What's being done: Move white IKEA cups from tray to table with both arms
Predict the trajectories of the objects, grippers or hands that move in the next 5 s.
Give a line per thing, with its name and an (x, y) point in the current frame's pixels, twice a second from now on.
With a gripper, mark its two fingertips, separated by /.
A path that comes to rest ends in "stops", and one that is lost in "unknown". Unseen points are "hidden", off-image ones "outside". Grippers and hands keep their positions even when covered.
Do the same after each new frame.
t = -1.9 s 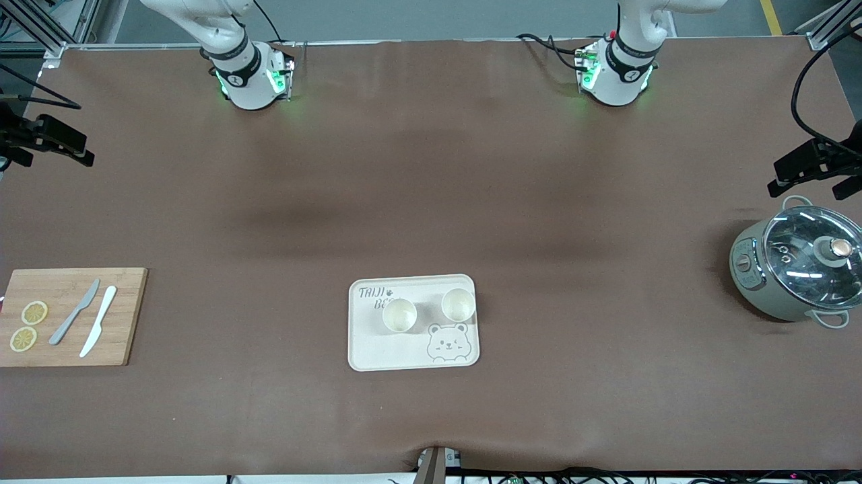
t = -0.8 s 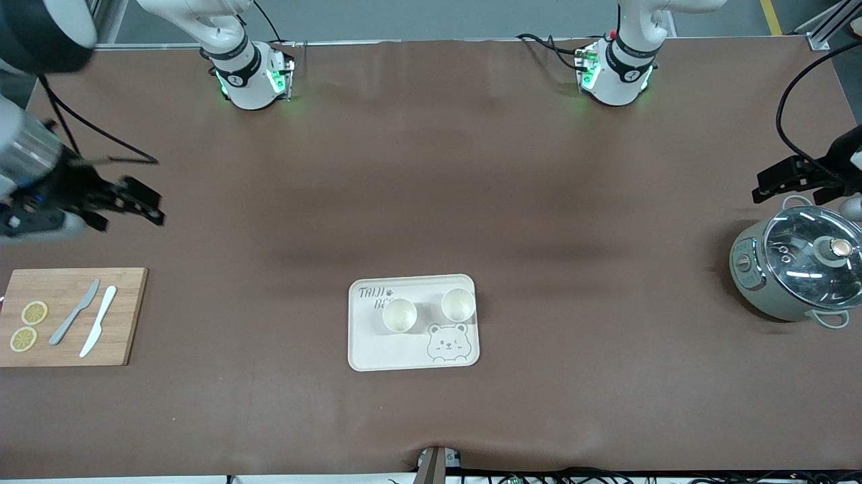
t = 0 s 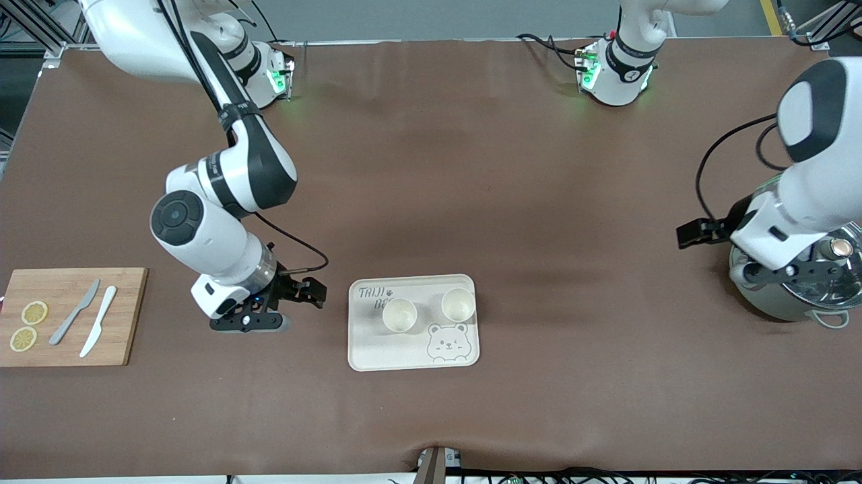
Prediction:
white cup: (400, 315) (400, 315) (400, 315) (400, 315) (400, 315) (399, 314) (398, 313) (389, 306) (345, 295) (284, 286) (247, 295)
white cup: (458, 305) (458, 305) (458, 305) (458, 305) (458, 305) (458, 305) (458, 305) (458, 305) (464, 310) (475, 317) (508, 324)
robot's left gripper: (681, 244)/(732, 243) (632, 273)/(678, 268) (589, 298)/(631, 287) (546, 315)/(584, 298) (496, 312)/(531, 293) (466, 309)/(499, 289) (456, 307)/(488, 289) (458, 304)/(478, 291) (465, 301)/(466, 300) (478, 309)/(479, 308) (520, 318)/(521, 317)
robot's right gripper: (279, 306)/(321, 304) (327, 313)/(366, 309) (342, 316)/(380, 312) (363, 315)/(399, 311) (366, 317)/(400, 313) (380, 317)/(390, 316) (386, 317)/(387, 316) (379, 309)/(380, 309) (340, 297)/(342, 297) (270, 287)/(272, 287) (198, 292)/(199, 292)

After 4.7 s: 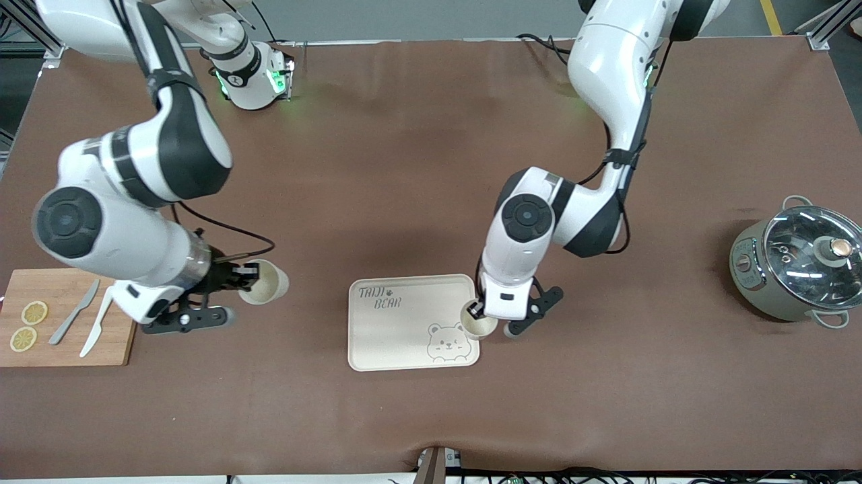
white cup: (264, 282) (239, 301) (213, 319) (200, 332) (209, 337) stops
white cup: (478, 320) (523, 326) (569, 331) (611, 336) (647, 338) (667, 339) stops
robot's left gripper: (489, 312)/(490, 311) (531, 320)/(532, 319) (581, 325)/(582, 325) (624, 329)/(625, 328) (664, 332)/(665, 331) (681, 338)/(682, 337) (677, 336)/(678, 336) (671, 337)/(683, 333) (672, 348)/(709, 338) (697, 336)/(739, 326) (714, 297)/(760, 290)
robot's right gripper: (246, 286)/(247, 286) (179, 295)/(180, 295) (170, 316)/(172, 316) (188, 343)/(189, 343) (199, 345)/(200, 345) (201, 349)/(202, 348) (200, 350)/(201, 350) (187, 355)/(212, 345) (177, 358)/(214, 343) (161, 340)/(200, 328) (111, 287)/(157, 277)

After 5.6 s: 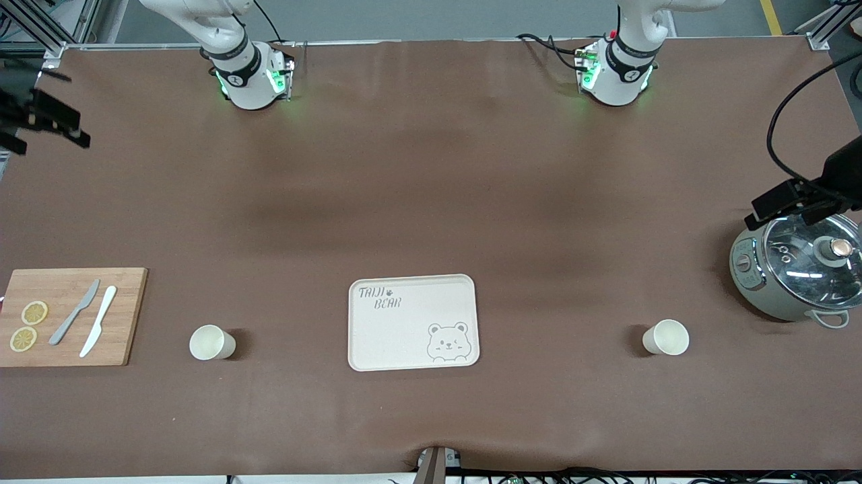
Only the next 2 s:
robot's left gripper: (749, 227)/(802, 222) (762, 215)/(817, 209) (766, 215)/(824, 211) (769, 218)/(827, 213) (785, 219)/(845, 213)
robot's right gripper: (30, 151)/(89, 145) (4, 137)/(65, 138) (12, 142)/(73, 143) stops

